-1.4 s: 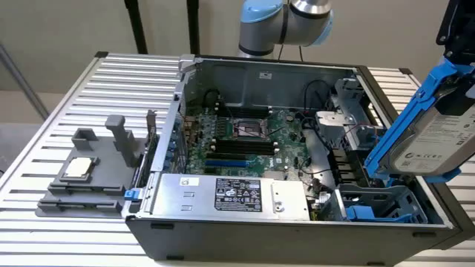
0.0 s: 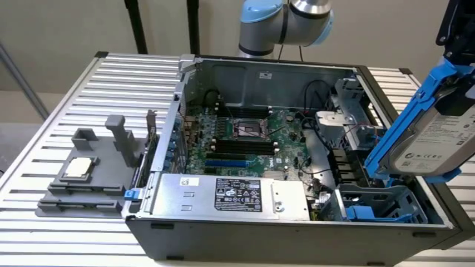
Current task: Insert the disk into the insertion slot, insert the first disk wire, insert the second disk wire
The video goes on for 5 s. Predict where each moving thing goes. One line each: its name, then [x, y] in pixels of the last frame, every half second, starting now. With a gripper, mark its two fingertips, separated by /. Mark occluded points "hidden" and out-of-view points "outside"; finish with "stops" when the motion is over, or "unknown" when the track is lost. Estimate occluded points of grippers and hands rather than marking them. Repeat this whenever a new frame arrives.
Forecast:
hard disk in blue caddy: [439, 126] [435, 133] [430, 141] [425, 148] [420, 154] [417, 157] [415, 159] [413, 160] [413, 161] stops
black robot gripper: [447, 111]/[442, 102] [441, 121]/[436, 112] [435, 130]/[430, 122] [428, 140]/[424, 131] [421, 148]/[417, 139] [417, 151]/[413, 142] [414, 154]/[410, 145] [412, 155]/[407, 146] [411, 156]/[407, 147] stops

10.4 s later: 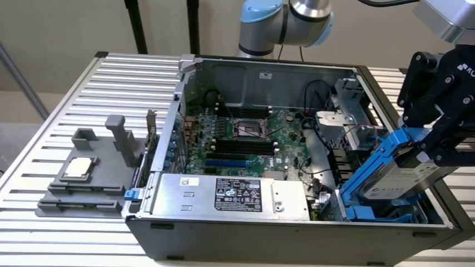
hard disk in blue caddy: [405, 171] [403, 172] [402, 173] [402, 174] [401, 174] [399, 176] [392, 184] [385, 191] [378, 198] [374, 203] [372, 205]
black robot gripper: [404, 166]/[399, 157] [403, 167]/[398, 158] [401, 167]/[397, 158] [400, 168]/[396, 159] [399, 168]/[396, 160] [399, 169]/[394, 159] [399, 170]/[392, 155] [399, 170]/[390, 151] [399, 170]/[388, 146] stops

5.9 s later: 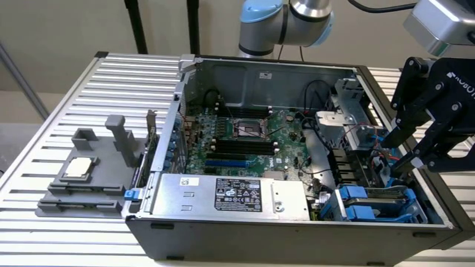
black robot gripper: [399, 171]/[387, 145] [399, 171]/[387, 145] [402, 171]/[390, 145] [407, 172]/[395, 147] [425, 175]/[412, 152] [431, 178]/[418, 155] [429, 182]/[415, 159] [426, 184]/[413, 162] [421, 187]/[408, 165] [412, 189]/[399, 167] [404, 188]/[393, 169]

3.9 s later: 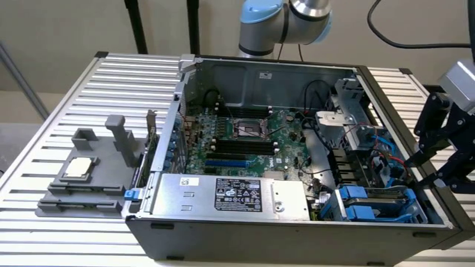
black robot gripper: [423, 187]/[410, 165] [414, 189]/[401, 167] [406, 189]/[394, 168] [399, 186]/[389, 170] [394, 184]/[385, 170] [396, 186]/[385, 163] [396, 189]/[385, 158] [393, 191]/[382, 159] [393, 193]/[380, 163] [397, 197]/[383, 166] [405, 200]/[391, 167]

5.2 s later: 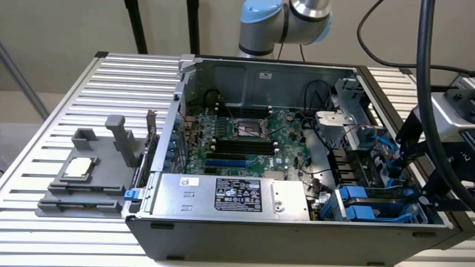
black robot gripper: [407, 201]/[393, 168] [408, 199]/[393, 171] [407, 196]/[393, 174] [404, 193]/[393, 177] [403, 192]/[395, 179] [403, 191]/[397, 181] [402, 190]/[398, 182] [401, 190]/[396, 182] [392, 189]/[388, 182] [383, 190]/[380, 182] [377, 191]/[375, 184]

